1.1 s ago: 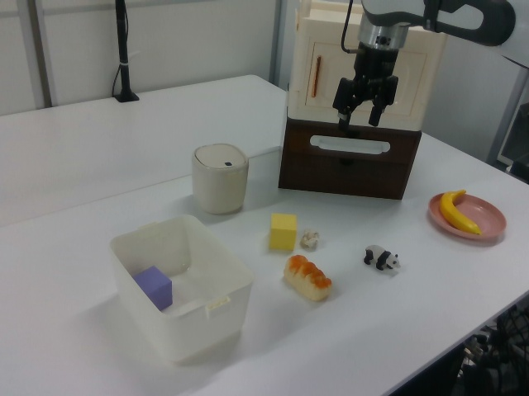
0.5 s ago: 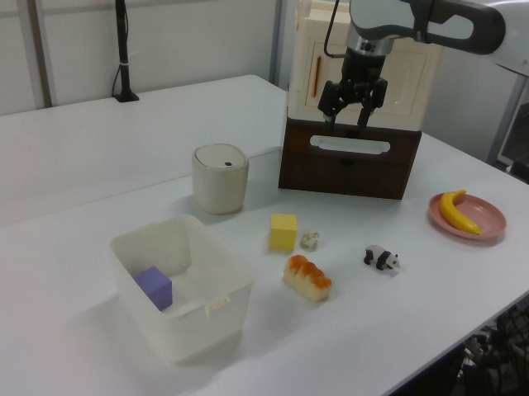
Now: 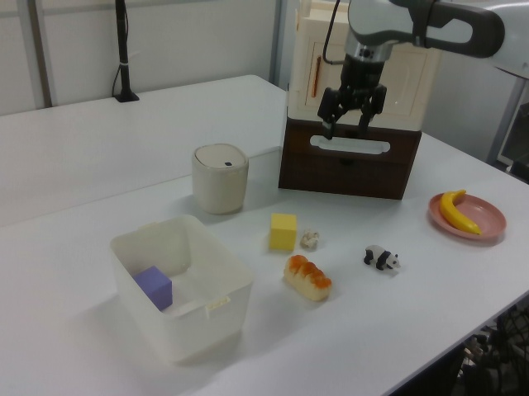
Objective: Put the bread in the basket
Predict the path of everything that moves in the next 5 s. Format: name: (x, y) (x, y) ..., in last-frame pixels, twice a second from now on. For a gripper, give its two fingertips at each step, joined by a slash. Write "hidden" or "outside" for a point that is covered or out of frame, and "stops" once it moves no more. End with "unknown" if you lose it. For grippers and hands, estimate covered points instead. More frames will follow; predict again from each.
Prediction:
bread roll with orange topping: (308, 278) (308, 278) (308, 278) (308, 278) (308, 278) (306, 278) (299, 261) (274, 229) (231, 210) (207, 253) (196, 293)
gripper: (360, 133)/(329, 138) (341, 173)/(312, 181) (336, 216)/(309, 229) (328, 243)/(301, 258) (322, 257)/(296, 272) (316, 268)/(293, 283) (299, 265)/(292, 269) (279, 213)/(276, 215) (225, 204)/(222, 206) (211, 231)/(197, 242) (223, 212)/(196, 232)

